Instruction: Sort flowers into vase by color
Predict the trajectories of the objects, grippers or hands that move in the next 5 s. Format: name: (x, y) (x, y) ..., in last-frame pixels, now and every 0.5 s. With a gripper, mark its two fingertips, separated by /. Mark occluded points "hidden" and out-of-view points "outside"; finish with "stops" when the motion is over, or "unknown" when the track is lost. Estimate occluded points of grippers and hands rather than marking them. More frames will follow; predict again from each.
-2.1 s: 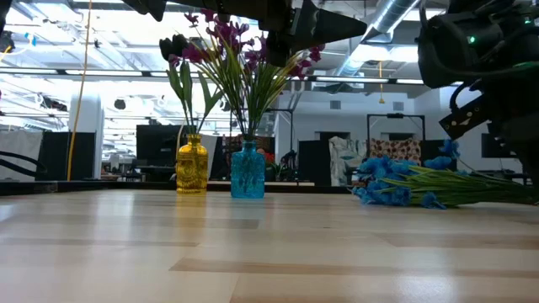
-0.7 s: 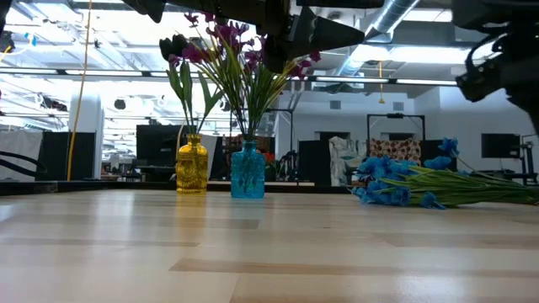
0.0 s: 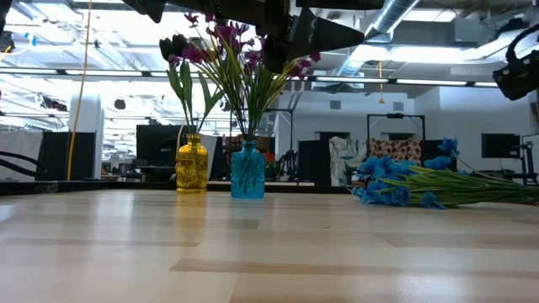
blue flower bouquet: (436, 183) (434, 183) (434, 183) (434, 183) (434, 183) (426, 183) (420, 183) stops
robot's left gripper: (365, 37)/(384, 4) (365, 38)/(384, 5) (364, 38)/(384, 5) (364, 38)/(384, 5) (364, 38)/(384, 5) (364, 38)/(384, 5) (364, 38)/(384, 5) (364, 38)/(384, 5) (364, 38)/(384, 5) (352, 70)/(371, 40) (330, 108)/(348, 86)

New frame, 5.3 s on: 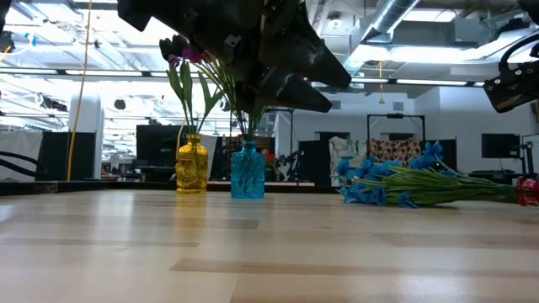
blue flower bouquet: (417, 183) (416, 183) (414, 183) (414, 183) (415, 183) (410, 182) (406, 182) (404, 182) (403, 183) (390, 181) (373, 179)
red ribbed glass vase: (531, 191) (531, 191) (530, 191) (530, 191) (531, 191) (530, 191) (528, 191) (527, 191) (527, 191) (524, 188) (514, 183)
robot's left gripper: (331, 108)/(348, 86) (331, 108)/(348, 86) (330, 108)/(347, 87) (330, 108)/(347, 87) (330, 108)/(347, 87) (331, 107)/(348, 86) (339, 99)/(360, 72) (355, 83)/(376, 55) (353, 163)/(380, 153) (333, 184)/(358, 183) (358, 162)/(383, 158)
robot's right gripper: outside outside outside outside outside outside outside outside outside outside (486, 194)/(497, 195)

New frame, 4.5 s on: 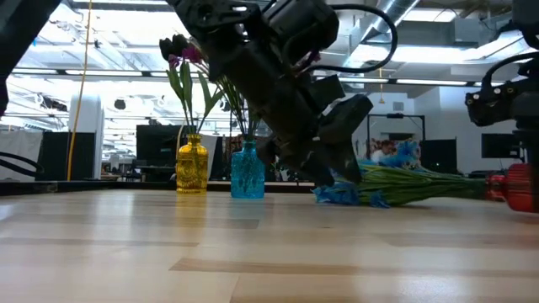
blue flower bouquet: (390, 181) (373, 179) (362, 178) (384, 181) (353, 175) (340, 173) (339, 173) (339, 173) (350, 173) stops
red ribbed glass vase: (524, 188) (514, 183) (508, 181) (526, 190) (509, 169) (501, 161) (500, 161) (500, 161) (510, 164) stops
robot's left gripper: (333, 184)/(358, 183) (358, 162)/(383, 158) (386, 140)/(413, 124) (401, 145)/(430, 111) (409, 145)/(439, 105) (386, 154)/(410, 118) (375, 155)/(392, 121) (374, 148)/(389, 114) (451, 156)/(465, 117) (421, 188)/(439, 154) (410, 178)/(426, 147)
robot's right gripper: outside (486, 194)/(497, 195) (487, 194)/(498, 196) outside (483, 174)/(486, 178) (483, 173)/(487, 178) (484, 173)/(487, 178) (484, 173)/(488, 178) (503, 181)/(505, 182) stops

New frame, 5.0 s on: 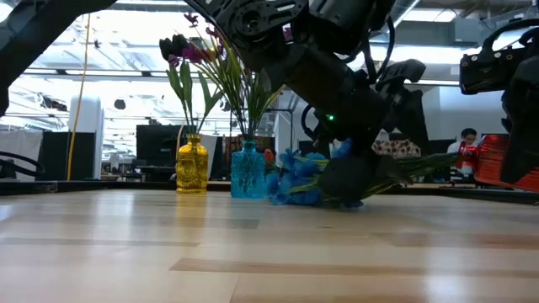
blue flower bouquet: (351, 173) (351, 173) (355, 156) (360, 139) (376, 48) (428, 10) (426, 13) (423, 16) (430, 24) (437, 27) (439, 29)
red ribbed glass vase: (510, 162) (510, 162) (507, 160) (504, 157) (500, 136) (490, 119) (473, 128) (456, 138) (447, 153) (446, 156) (444, 156)
robot's left gripper: (410, 178)/(426, 147) (407, 179)/(423, 149) (410, 172)/(418, 158) (421, 143)/(422, 141) (443, 95)/(443, 95) (462, 56)/(464, 55) (448, 57)/(450, 57) (439, 83)/(446, 82) (433, 98)/(447, 96) (431, 99)/(450, 96) (428, 89)/(464, 81)
robot's right gripper: (505, 180)/(505, 181) (503, 179)/(504, 181) (499, 177)/(498, 179) (480, 169)/(481, 171) (455, 127)/(461, 134) (440, 96)/(446, 103) (421, 95)/(431, 97) (414, 117)/(426, 115) (410, 123)/(424, 119) (410, 129)/(424, 125) (411, 142)/(428, 140)

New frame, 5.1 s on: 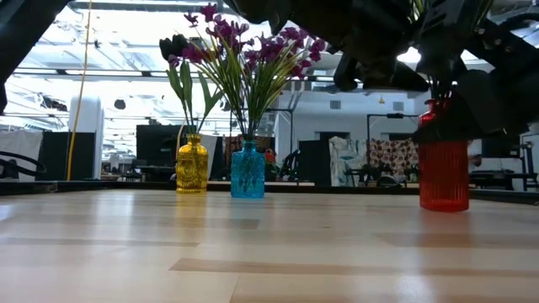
red ribbed glass vase: (444, 157) (441, 158) (446, 158) (455, 157) stops
robot's left gripper: (428, 86)/(464, 77) (423, 85)/(458, 78) (417, 96)/(450, 91) (406, 80)/(438, 77) (405, 72)/(435, 70) (395, 46)/(424, 40) outside outside outside outside (187, 13)/(187, 13)
robot's right gripper: (410, 136)/(427, 135) (412, 141)/(429, 140) (422, 137)/(437, 138) (450, 144)/(461, 146) (489, 168)/(494, 166) outside outside outside outside outside (512, 37)/(510, 38)

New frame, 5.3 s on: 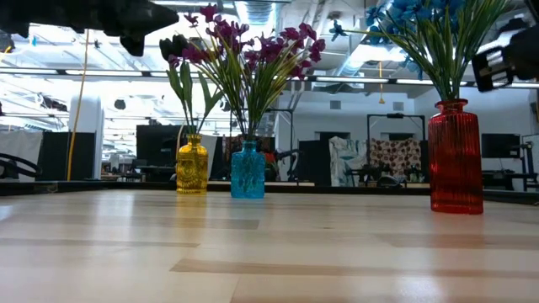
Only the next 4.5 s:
blue flower bouquet: (439, 32) (439, 32) (439, 32) (427, 36) (433, 34) (435, 33) (435, 33) (428, 35) (429, 35) (435, 34)
robot's left gripper: (179, 17)/(179, 17) (154, 18)/(154, 18) (149, 27)/(149, 27) (141, 52)/(141, 52) (137, 67)/(137, 67) stops
robot's right gripper: (511, 48)/(508, 49) (492, 51)/(490, 52) (470, 58)/(468, 58) (450, 70)/(449, 70) (469, 87)/(468, 88) (465, 82)/(464, 83) (473, 62)/(471, 62) (447, 75)/(446, 76) (451, 75)/(450, 76) (474, 95)/(471, 96)

